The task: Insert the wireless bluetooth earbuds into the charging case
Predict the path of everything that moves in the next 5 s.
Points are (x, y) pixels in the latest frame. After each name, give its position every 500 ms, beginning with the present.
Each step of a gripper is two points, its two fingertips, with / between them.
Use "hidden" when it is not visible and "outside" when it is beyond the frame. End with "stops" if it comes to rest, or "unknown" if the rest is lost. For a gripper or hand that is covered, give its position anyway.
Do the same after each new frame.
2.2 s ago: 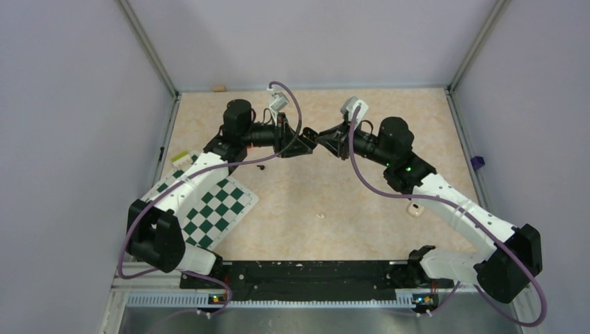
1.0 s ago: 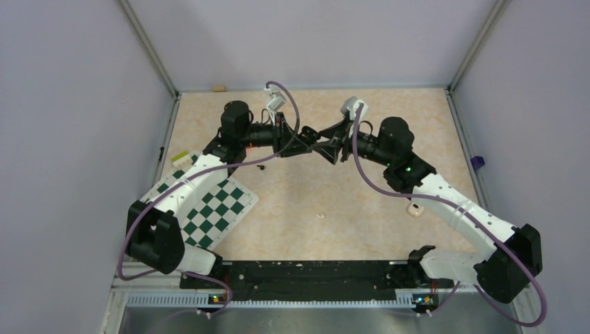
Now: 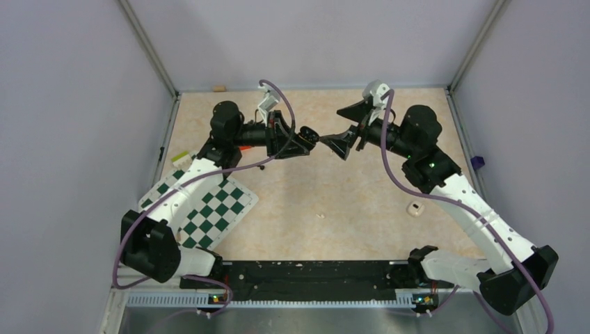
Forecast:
black charging case: (307, 137) (306, 139) (306, 140) (305, 140) (305, 143) (302, 147) (298, 149) (294, 152) (293, 153) (293, 154) (283, 148)
black earbud 1: (309, 140) (308, 142) (308, 143) (307, 143) (306, 146) (304, 149) (300, 152) (297, 154) (296, 155) (296, 156) (285, 150)
robot's left gripper: (309, 146)/(309, 150) (308, 148)/(308, 153) (308, 149)/(308, 153) (307, 149)/(308, 153) (307, 148)/(308, 153) (305, 163)/(305, 169) (298, 158)/(300, 165) stops
robot's right gripper: (320, 136)/(337, 111) (318, 138)/(334, 112) (312, 140)/(329, 116) (310, 142)/(327, 118) (308, 143)/(325, 120) (313, 139)/(328, 110) (313, 159)/(326, 131) (304, 159)/(318, 132) (302, 154)/(318, 128) (299, 157)/(315, 131) (307, 142)/(325, 117)

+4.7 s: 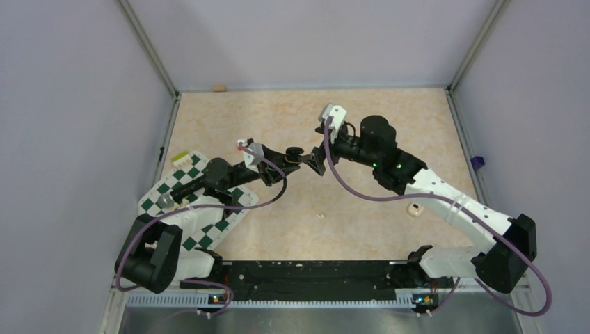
black charging case: (293, 155) (273, 141) (254, 136) (254, 144) (255, 151) (256, 151) (256, 151) (256, 152) (258, 155) (268, 160) (275, 164)
black earbud 1: (296, 157) (276, 143) (257, 138) (257, 146) (258, 153) (259, 153) (259, 153) (259, 154) (261, 157) (270, 162) (276, 167)
black earbud 2: hidden hidden (261, 167) (261, 167) (261, 167) (261, 167) (262, 167) (266, 168) (284, 155) (317, 163) (334, 179)
robot's left gripper: (298, 158)/(300, 165) (280, 142)/(283, 148) (256, 141)/(259, 146) (254, 151)/(257, 157) (256, 155)/(259, 161) (256, 155)/(259, 161) (257, 155)/(259, 161) (257, 156)/(260, 162) (259, 159)/(261, 165) (272, 167)/(274, 173) (275, 169)/(276, 175)
robot's right gripper: (299, 157)/(315, 130) (312, 128)/(333, 108) (290, 141)/(305, 131) (265, 164)/(276, 160) (260, 167)/(268, 165) (258, 168)/(265, 166) (260, 169)/(262, 168) (260, 169)/(262, 167) (284, 157)/(286, 156) (312, 139)/(313, 138) (328, 146)/(331, 144)

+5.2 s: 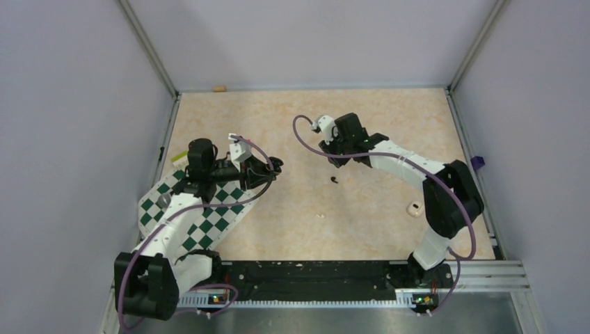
black charging case: (275, 165) (274, 164) (274, 164) (274, 164) (274, 164) (274, 164) (274, 164) (274, 164) (274, 164) (276, 163) (286, 157)
black earbud 1: (276, 168) (275, 167) (275, 167) (275, 167) (275, 167) (275, 167) (275, 167) (275, 167) (275, 167) (277, 166) (287, 160)
black earbud 2: (334, 179) (334, 179) (334, 179) hidden (332, 180) (332, 180) (332, 180) (332, 180) (330, 183) (331, 176) (333, 150)
robot's left gripper: (275, 170)/(276, 177) (275, 170)/(276, 176) (274, 169)/(276, 176) (274, 169)/(276, 176) (274, 170)/(276, 176) (274, 170)/(276, 176) (274, 170)/(276, 176) (274, 170)/(276, 176) (274, 169)/(276, 176) (273, 168)/(275, 175) (285, 160)/(288, 166)
robot's right gripper: (330, 160)/(334, 156) (339, 172)/(342, 167) (337, 181)/(341, 176) (330, 187)/(336, 179) (337, 178)/(344, 169) (332, 177)/(336, 170) (331, 181)/(334, 175) (330, 181)/(332, 177) (331, 182)/(332, 180) (332, 182)/(333, 181) (339, 142)/(340, 141)

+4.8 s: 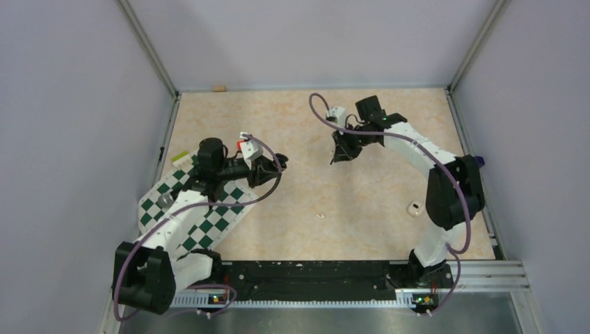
black charging case: (280, 161) (298, 148) (301, 152) (301, 153) (301, 154) (301, 155) (300, 157) (299, 159) stops
black earbud 1: (281, 164) (299, 151) (302, 155) (302, 156) (302, 157) (301, 158) hidden hidden hidden hidden hidden
black earbud 2: (332, 161) (336, 127) (316, 139) (311, 146) (307, 149) hidden hidden hidden hidden hidden hidden
robot's left gripper: (279, 166)/(282, 172) (296, 153)/(298, 159) (301, 158)/(303, 163) (302, 160)/(304, 165) (303, 160)/(305, 165) (304, 161)/(305, 166) (303, 163)/(305, 168) (303, 163)/(305, 168) (301, 164)/(302, 170) stops
robot's right gripper: (334, 160)/(335, 158) (341, 124)/(343, 122) (320, 138)/(322, 136) (307, 147)/(309, 145) (305, 149)/(306, 147) (304, 149)/(306, 147) (303, 151)/(304, 149) (302, 152)/(304, 149) (301, 155)/(303, 152) stops

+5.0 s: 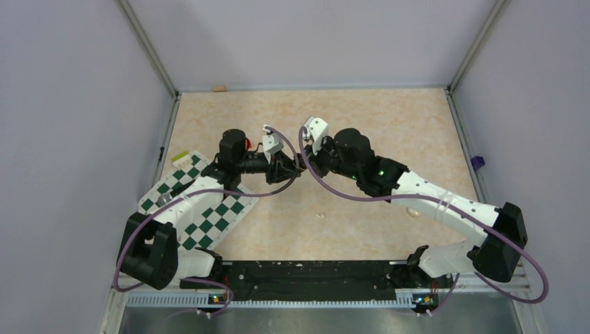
black charging case: (298, 161) (296, 163) (296, 164) (294, 162) (293, 162) (294, 165) (290, 171) (288, 172) stops

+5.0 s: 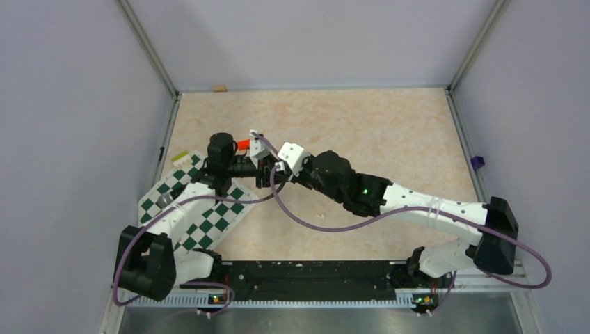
black charging case: (284, 171) (282, 171) (282, 171) (284, 167) (287, 163) (286, 159) (280, 152) stops
black earbud 1: hidden hidden hidden hidden (289, 165) (288, 162) (281, 154) stops
black earbud 2: hidden hidden hidden hidden (285, 161) (282, 159) (276, 153) stops
robot's left gripper: (292, 172)/(293, 178) (291, 172)/(292, 179) (292, 173)/(292, 179) (291, 171)/(292, 178) (291, 169)/(291, 175) (290, 165)/(290, 171) (287, 156)/(289, 162) stops
robot's right gripper: (292, 164)/(293, 162) (290, 167)/(293, 163) (288, 168)/(293, 160) (285, 169)/(290, 159) (289, 158)/(296, 143) (303, 151)/(305, 144) (294, 143)/(296, 139) (291, 146)/(293, 142) (285, 147)/(287, 143) stops

